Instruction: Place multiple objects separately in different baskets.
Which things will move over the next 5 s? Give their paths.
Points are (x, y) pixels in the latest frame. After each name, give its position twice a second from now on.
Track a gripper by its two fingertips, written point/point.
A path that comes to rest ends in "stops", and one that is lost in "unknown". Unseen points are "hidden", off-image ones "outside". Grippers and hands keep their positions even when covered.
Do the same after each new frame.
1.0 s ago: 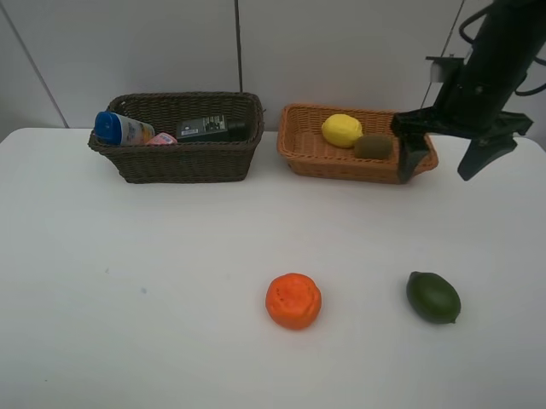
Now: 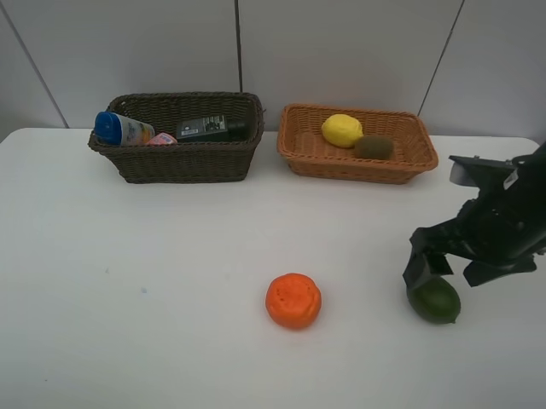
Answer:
green lime: (433, 297) (435, 299) (436, 300) (438, 301) (413, 166) (404, 140) (400, 148) (401, 148) hidden hidden hidden
black robot gripper: (409, 287)/(471, 285) (411, 298)/(468, 293) (412, 308)/(466, 301) (413, 318)/(463, 309) (390, 184)/(432, 173) (381, 145)/(423, 138) (375, 138)/(422, 136) (368, 141)/(424, 142) (321, 262)/(381, 235) (291, 311)/(348, 276) (273, 324)/(322, 290)

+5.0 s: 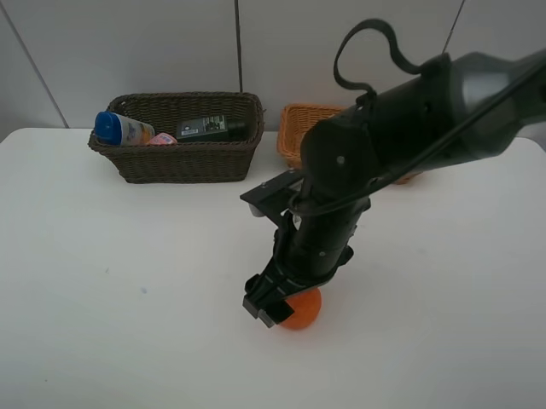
orange tangerine: (293, 301) (293, 304) (290, 306) (308, 240) (337, 141) (350, 137) (346, 147) stops
black robot gripper: (273, 324)/(322, 290) (275, 335)/(318, 300) (276, 335)/(315, 302) (292, 262)/(331, 236) (317, 151)/(359, 138) (337, 128)/(381, 123) (382, 98)/(428, 97) (505, 60)/(544, 58) outside outside outside

